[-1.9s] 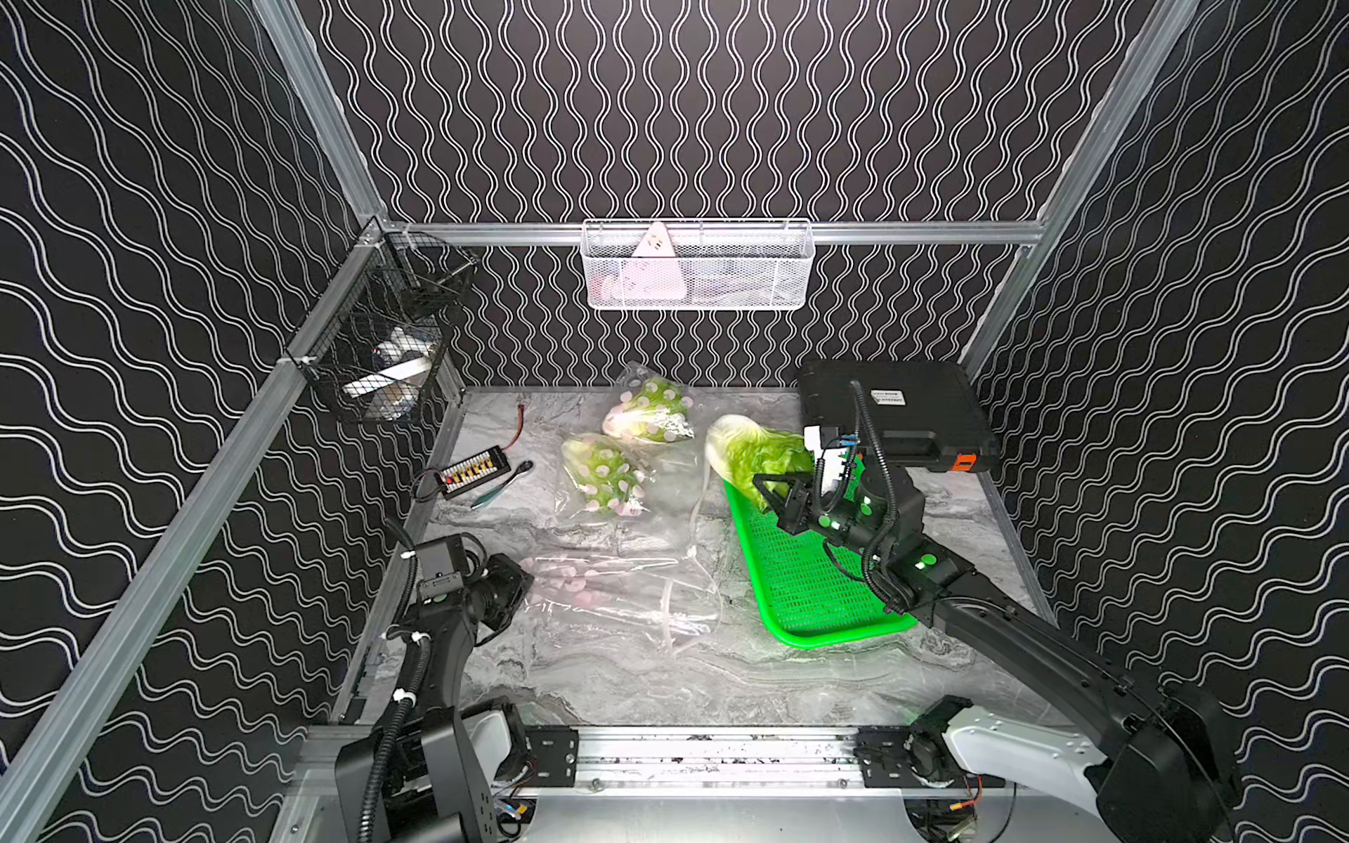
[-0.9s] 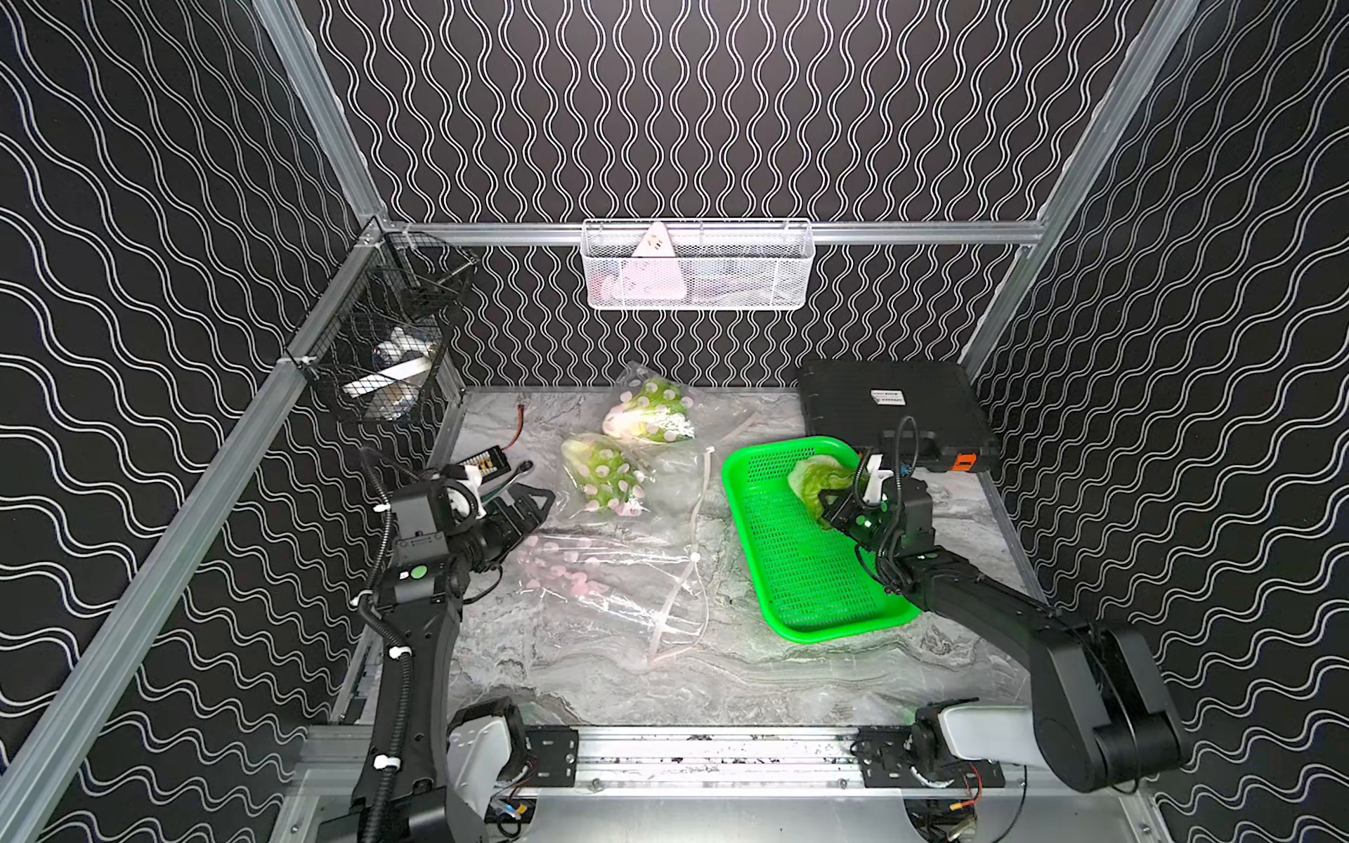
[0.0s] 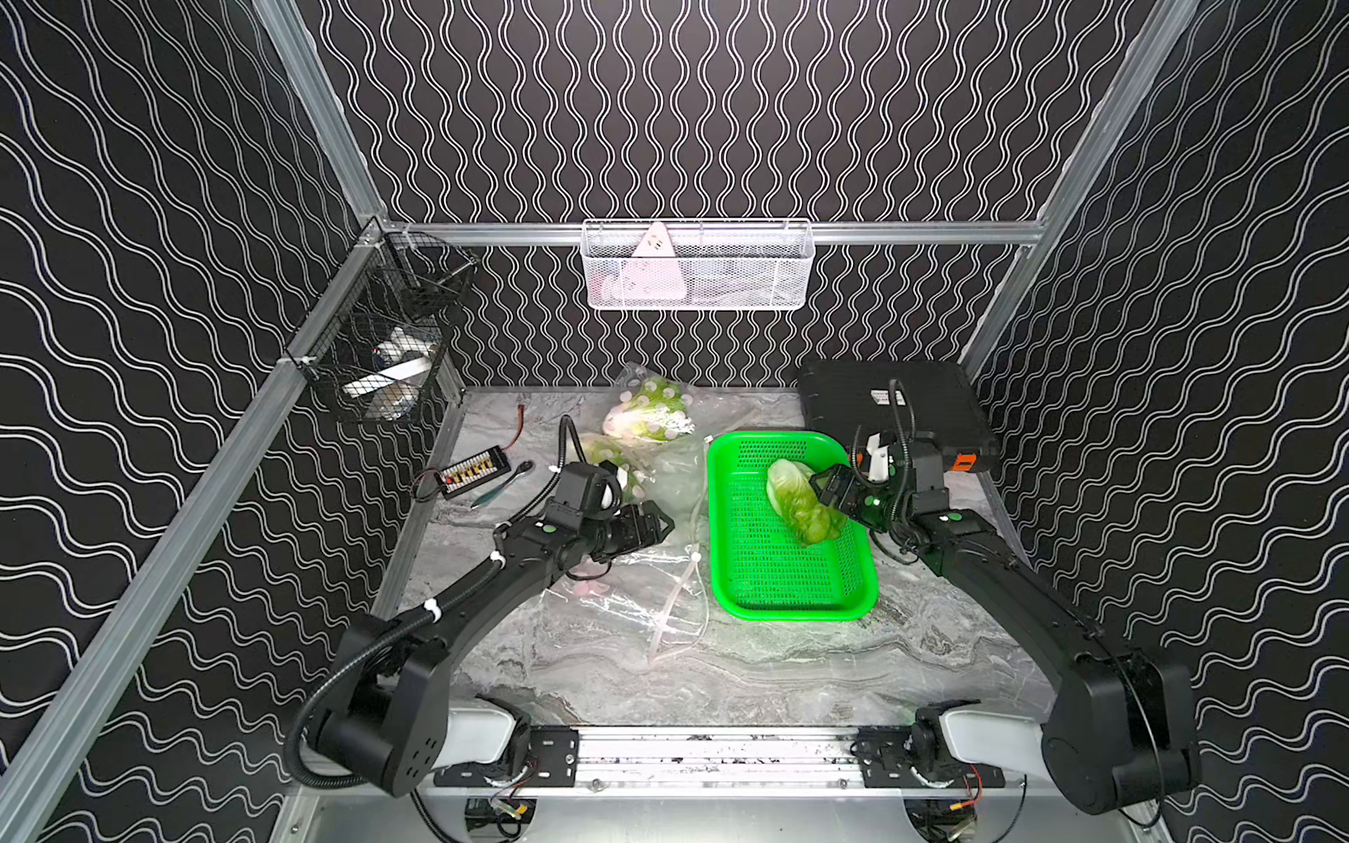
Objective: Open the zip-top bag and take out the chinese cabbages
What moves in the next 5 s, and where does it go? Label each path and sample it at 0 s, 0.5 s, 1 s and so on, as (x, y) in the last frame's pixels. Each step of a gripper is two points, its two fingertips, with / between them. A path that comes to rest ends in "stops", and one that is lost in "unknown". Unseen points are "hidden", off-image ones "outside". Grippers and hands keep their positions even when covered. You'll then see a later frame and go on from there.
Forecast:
zip-top bag with cabbage: (630, 476) (626, 474) (625, 476) (624, 477) (622, 483) (622, 496) stops
robot's left gripper: (637, 538)/(673, 524) (662, 542)/(697, 520) (663, 545)/(698, 520) (681, 531)/(689, 524) (633, 491)/(634, 491) (617, 530)/(618, 530) stops
robot's right gripper: (812, 480)/(847, 498) (813, 486)/(843, 497) (810, 497)/(840, 507) (806, 501)/(834, 509) (737, 543)/(761, 526) (661, 572)/(673, 536) (634, 575)/(649, 530) (639, 565)/(647, 542) (647, 550)/(658, 521) (645, 564)/(648, 551) (641, 569)/(650, 537)

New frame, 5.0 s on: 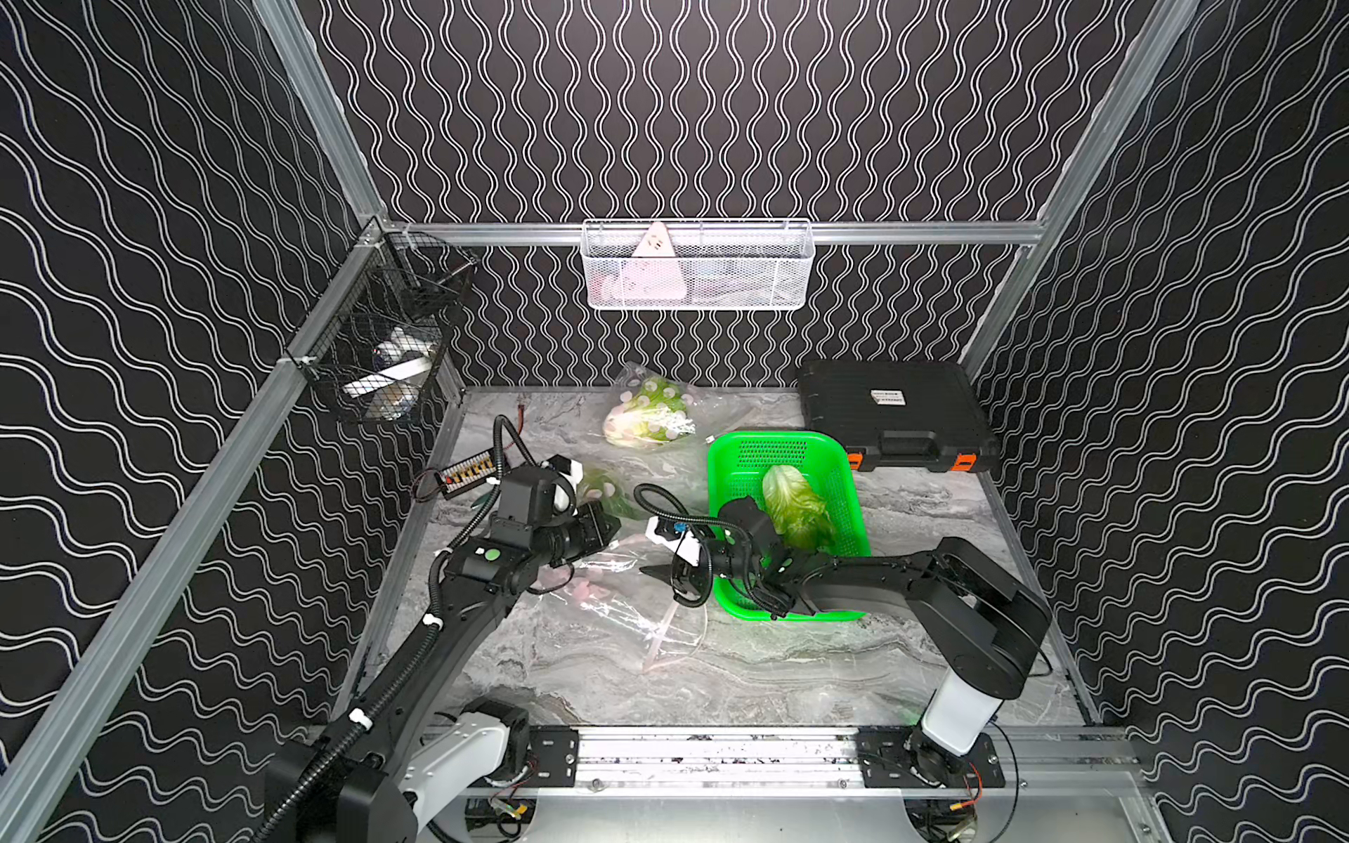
zip-top bag with cabbage: (618, 502) (618, 502) (618, 502) (618, 502) (618, 502) (618, 502) (620, 499) (634, 515) (639, 518) stops
robot's left gripper: (619, 523)/(619, 523) (621, 524)/(622, 523) (620, 524)/(621, 523) (622, 522)/(623, 522) (622, 520)/(622, 520) (622, 518)/(622, 518) (587, 475)/(622, 463) (607, 465)/(641, 506) (664, 519)/(669, 541) (671, 508)/(677, 536) (674, 496)/(677, 517)
robot's right gripper: (641, 569)/(650, 538) (623, 573)/(632, 537) (615, 557)/(620, 535) (613, 569)/(617, 549) (617, 549)/(627, 520) (624, 536)/(628, 526) (635, 540)/(635, 539) (675, 504)/(675, 503) (684, 518)/(684, 517) stops

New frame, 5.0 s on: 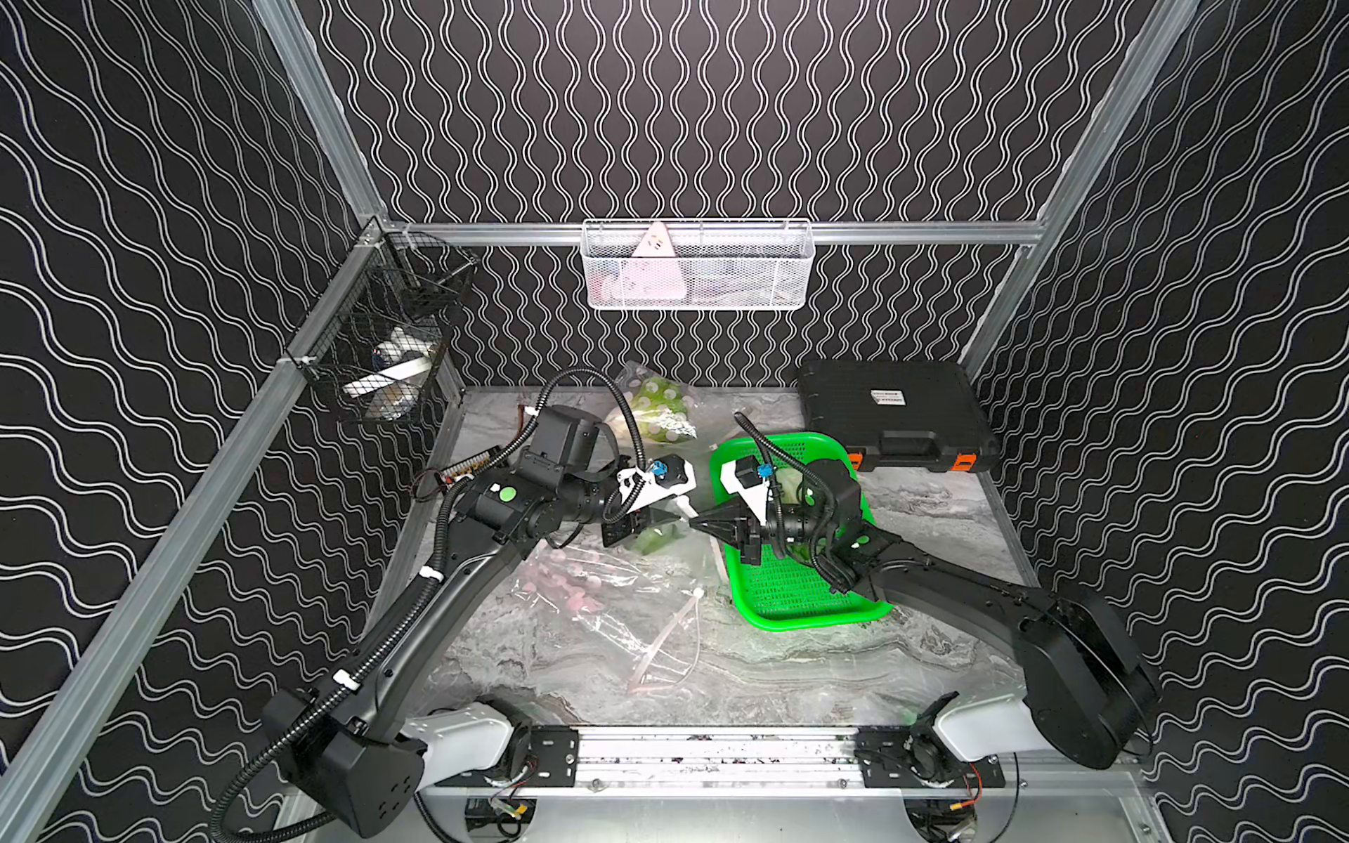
robot's left gripper: (674, 496)/(678, 517) (676, 507)/(677, 512) (678, 513)/(678, 514) (679, 517)/(679, 517) (678, 520)/(678, 520) (678, 519)/(678, 519) (670, 511)/(670, 512) (647, 493)/(648, 493) (627, 459)/(627, 459) stops
robot's right gripper: (690, 522)/(690, 521) (691, 525)/(691, 524) (689, 536)/(693, 517) (690, 524)/(693, 497) (679, 526)/(682, 504) (681, 523)/(685, 505) (682, 521)/(683, 517) (672, 535)/(673, 531) (665, 564)/(667, 560) (676, 567)/(677, 563) (687, 572)/(688, 569)

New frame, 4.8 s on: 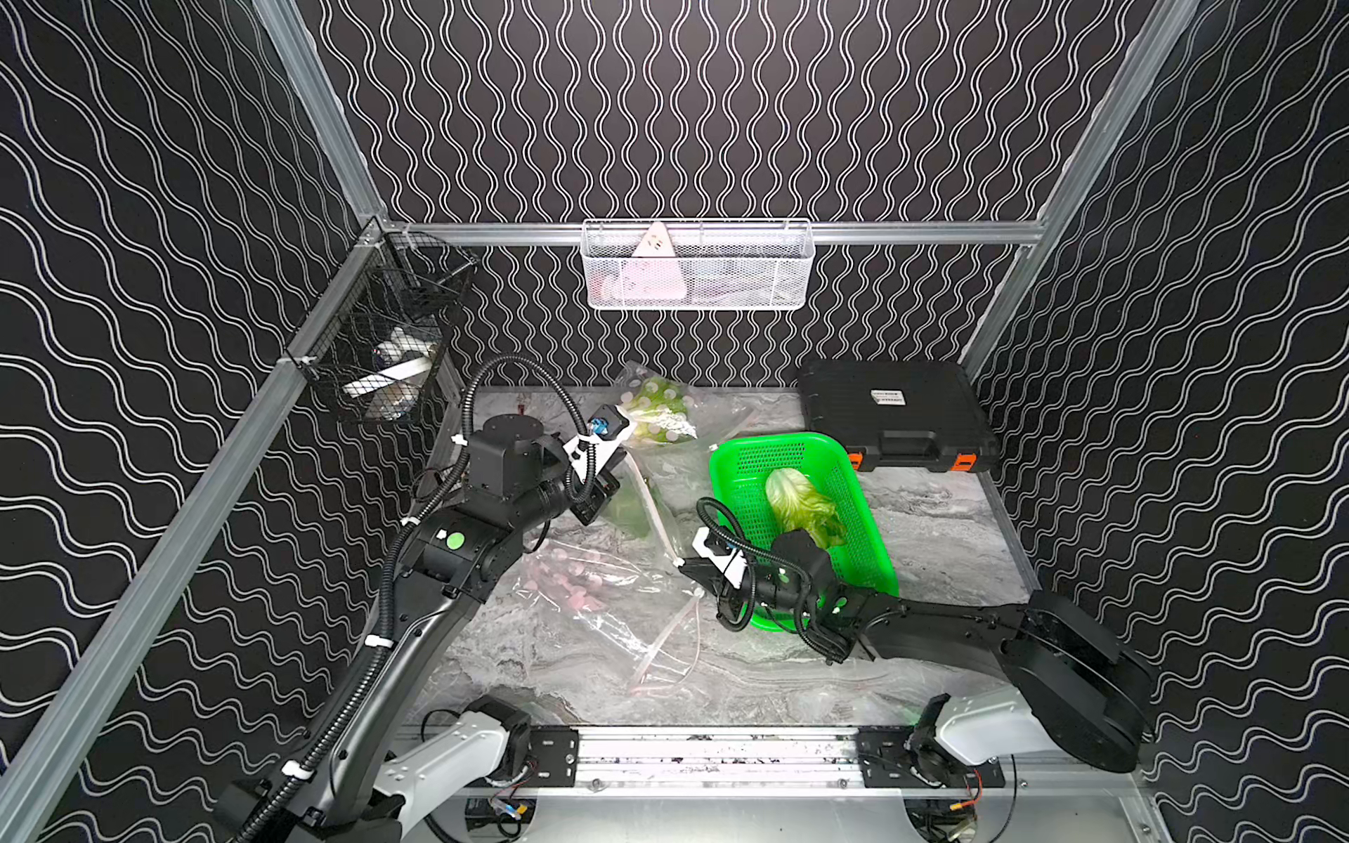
robot's left gripper: (623, 452)/(623, 452) (622, 451)/(622, 451) (628, 459)/(628, 459) (639, 496)/(639, 496) (639, 501)/(639, 501) (640, 501)/(640, 501) (640, 502)/(640, 502) (640, 503)/(640, 503) (640, 503)/(640, 503) (645, 513)/(645, 513) (643, 521)/(644, 522)
robot's right gripper: (681, 569)/(683, 566) (691, 576)/(693, 573) (691, 588)/(705, 559) (690, 539)/(696, 529) (679, 555)/(680, 552) (680, 543)/(681, 541) (678, 535)/(679, 533) (682, 531)/(683, 529) (677, 538)/(679, 536) (657, 555)/(679, 527) (663, 511)/(695, 492)

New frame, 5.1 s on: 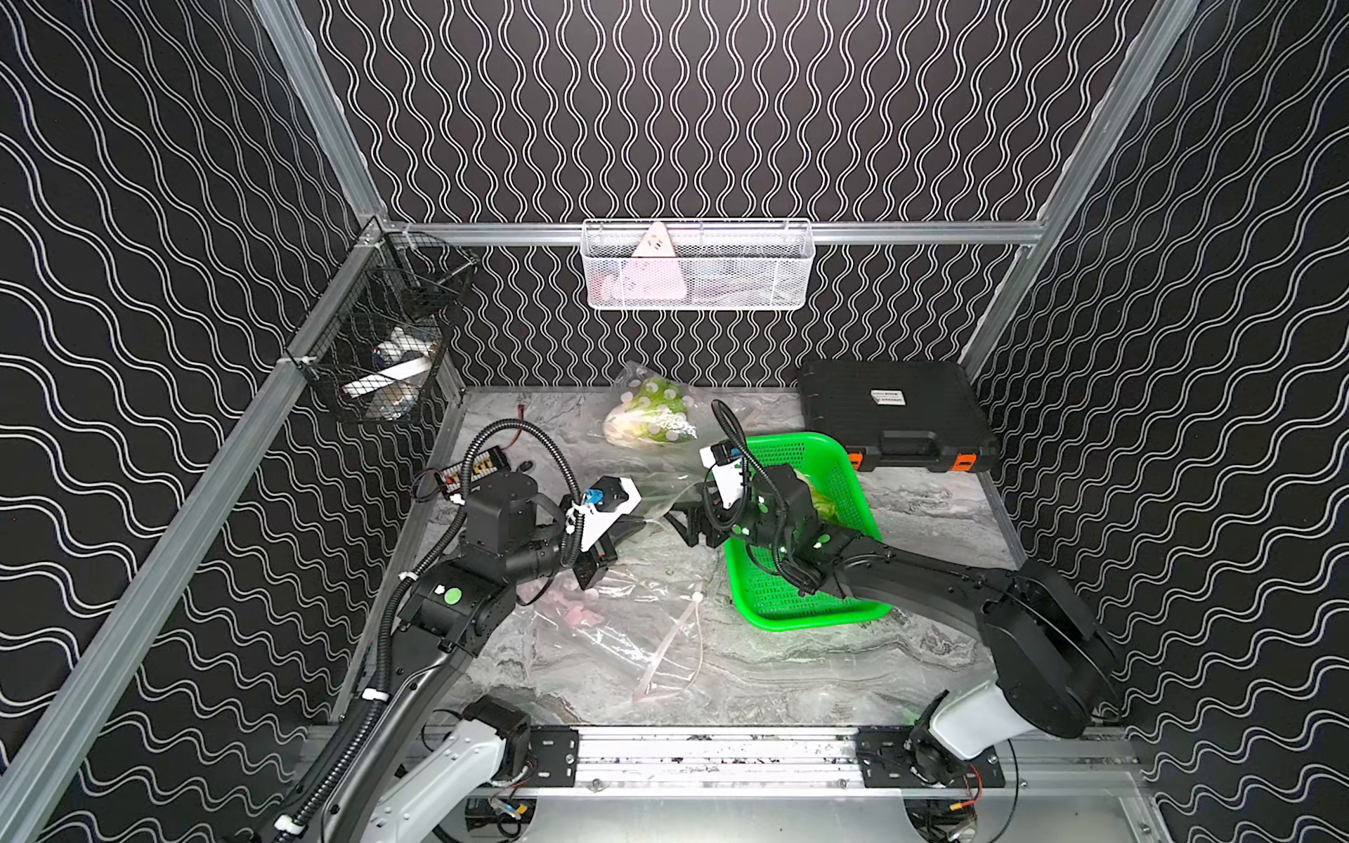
zip-top bag with cabbage: (632, 535) (632, 532) (631, 525) (625, 519) (618, 514) (601, 523) stops
robot's left gripper: (643, 524)/(644, 524) (647, 526)/(647, 526) (652, 524)/(652, 525) (591, 453)/(643, 470) (563, 483)/(579, 478) (582, 501)/(583, 500) (587, 500)/(588, 500) stops
robot's right gripper: (663, 507)/(697, 488) (667, 502)/(683, 494) (653, 507)/(665, 495) (649, 506)/(661, 496) (634, 526)/(648, 508) (615, 535)/(625, 518) (612, 549)/(634, 533) (629, 554)/(647, 540) (618, 562)/(636, 541) (610, 556)/(626, 538) (615, 549)/(626, 537)

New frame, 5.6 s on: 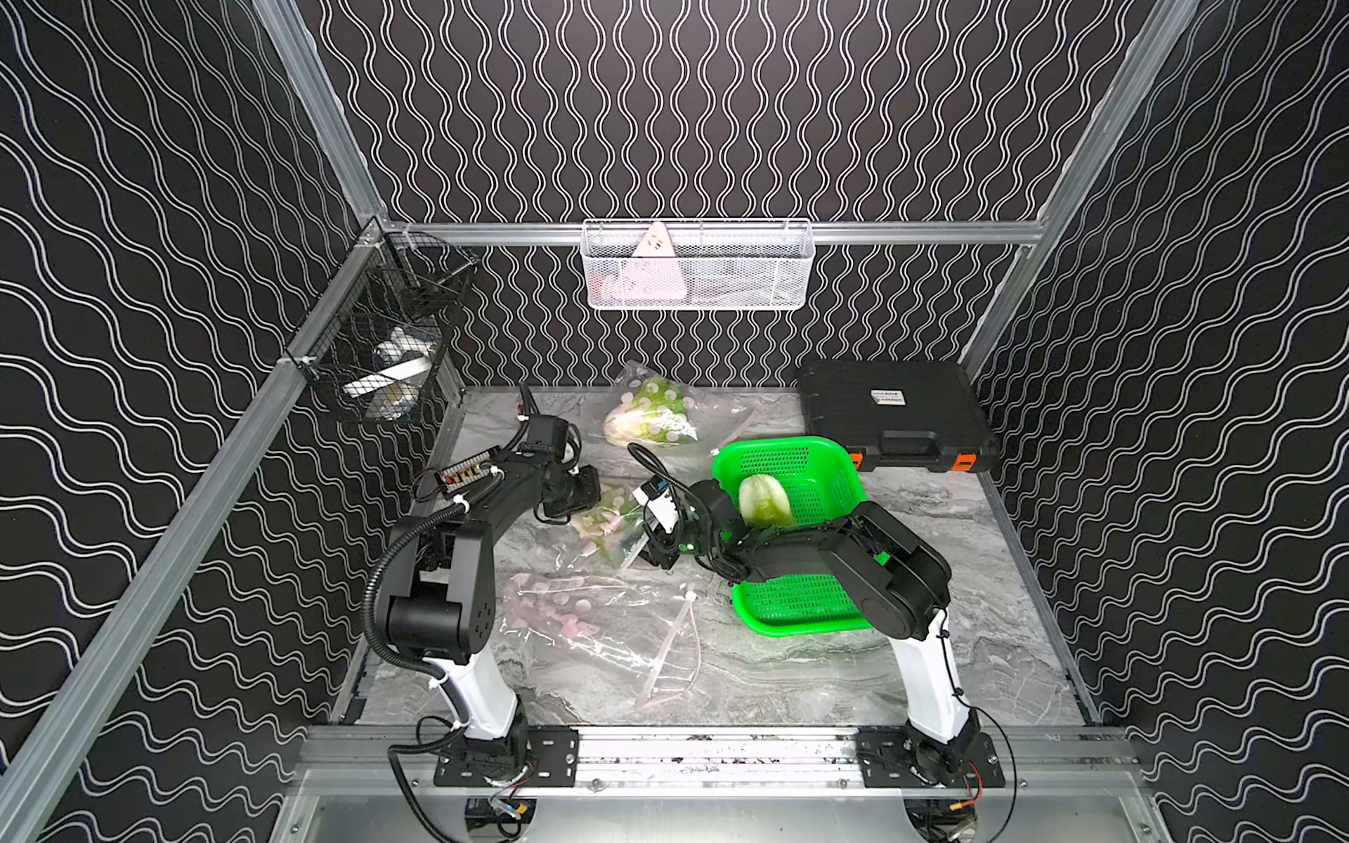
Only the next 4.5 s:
robot's right gripper: (624, 542)/(635, 529) (641, 531)/(651, 522) (648, 524)/(657, 516) (636, 530)/(649, 515) (638, 523)/(648, 513) (641, 510)/(652, 502) (660, 491)/(669, 486) (643, 507)/(651, 500) (638, 524)/(645, 513) (632, 516)/(641, 506)

